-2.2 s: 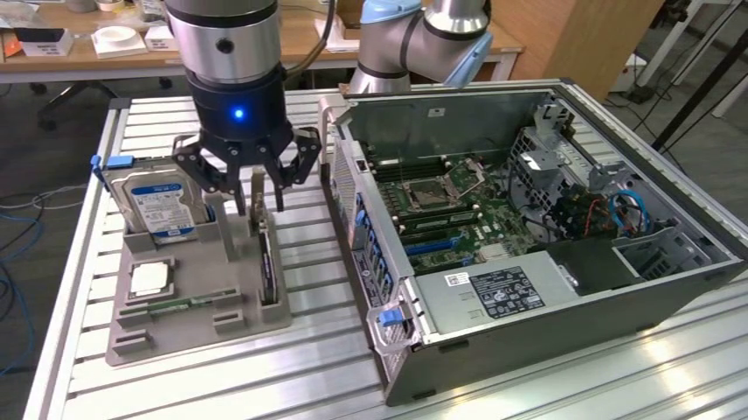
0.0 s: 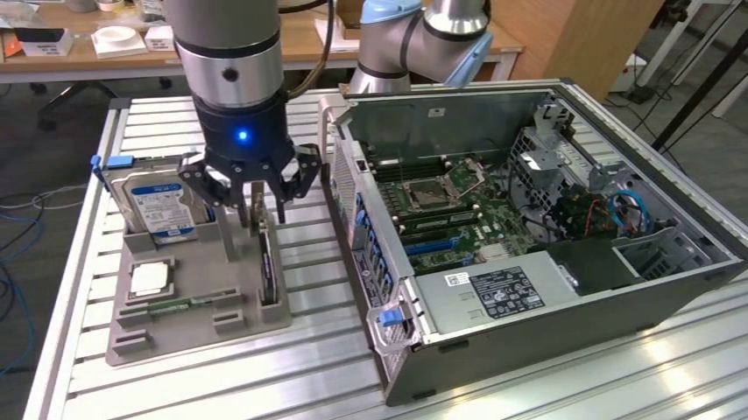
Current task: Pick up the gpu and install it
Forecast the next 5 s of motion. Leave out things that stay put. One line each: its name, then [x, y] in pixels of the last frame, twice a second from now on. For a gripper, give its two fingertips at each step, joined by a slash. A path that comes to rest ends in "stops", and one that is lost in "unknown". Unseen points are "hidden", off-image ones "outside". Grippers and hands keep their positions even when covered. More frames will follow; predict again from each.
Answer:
gripper: [280, 219]/[247, 222] [281, 222]/[248, 226] [281, 225]/[248, 229] [281, 229]/[249, 233] [282, 234]/[250, 237] [282, 238]/[251, 242] [284, 243]/[253, 246] [284, 247]/[254, 250] [285, 249]/[254, 253] stops

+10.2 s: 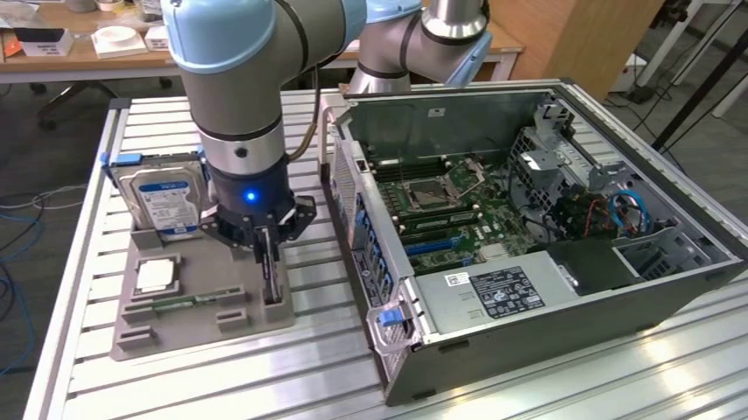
graphics card: [269, 253] [268, 252] [268, 251] [267, 248] [267, 246] [267, 245] [267, 243] stops
gripper: [275, 257]/[261, 259] [274, 256]/[261, 257] [274, 254]/[261, 255] [274, 251]/[260, 253] [273, 249]/[260, 251] [273, 247]/[260, 249] [273, 245]/[259, 246] stops

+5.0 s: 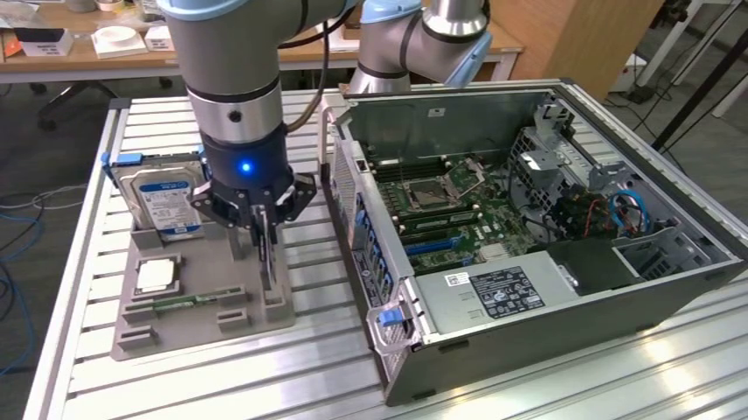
graphics card: [265, 238] [264, 235] [264, 232] [263, 229] [262, 226] [262, 223] [262, 221] [261, 219] [261, 217] stops
gripper: [272, 240]/[259, 242] [272, 237]/[258, 239] [271, 234]/[257, 235] [271, 230]/[257, 232] [270, 227]/[256, 229] [270, 224]/[256, 226] [270, 221]/[255, 223] [269, 219]/[255, 221] [269, 218]/[255, 219] stops

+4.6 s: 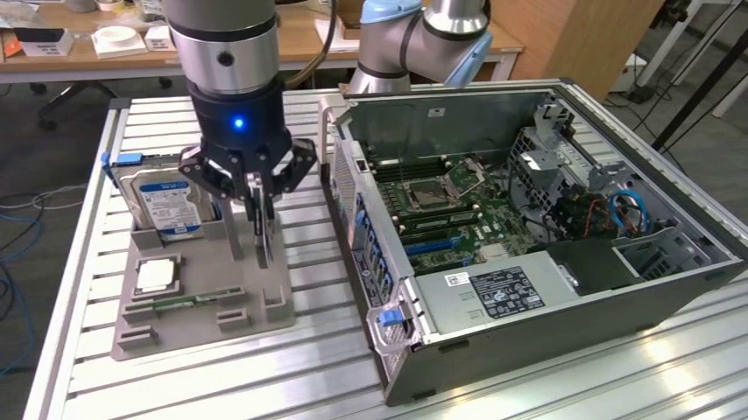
graphics card: [261, 215] [260, 212] [259, 210] [259, 209] [259, 207] [258, 205] [258, 203] [258, 201] stops
gripper: [269, 215]/[254, 217] [269, 213]/[254, 214] [268, 211]/[253, 212] [268, 209]/[253, 211] [268, 207]/[253, 209] [267, 205]/[252, 207] [267, 203]/[252, 205] [267, 201]/[252, 202] [267, 199]/[251, 200] stops

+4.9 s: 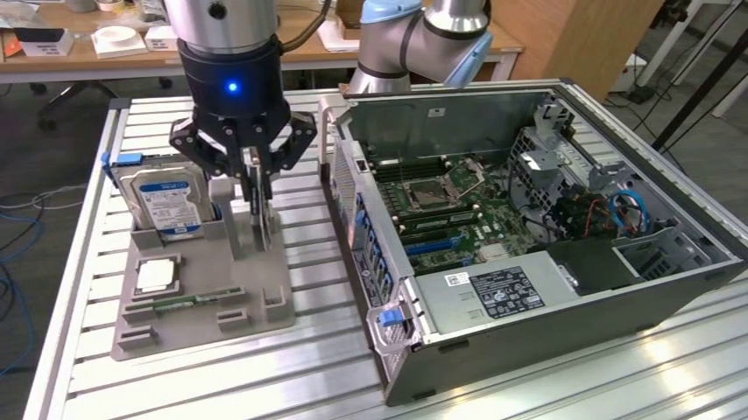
graphics card: [257, 196] [257, 194] [257, 192] [256, 190] [256, 189] [256, 186] [255, 184] [255, 182] [255, 179] stops
gripper: [266, 195]/[251, 197] [266, 194]/[250, 195] [266, 192]/[250, 193] [265, 190]/[250, 191] [265, 187]/[249, 189] [265, 185]/[249, 186] [264, 182]/[248, 183] [264, 179]/[248, 181] [264, 177]/[247, 178] stops

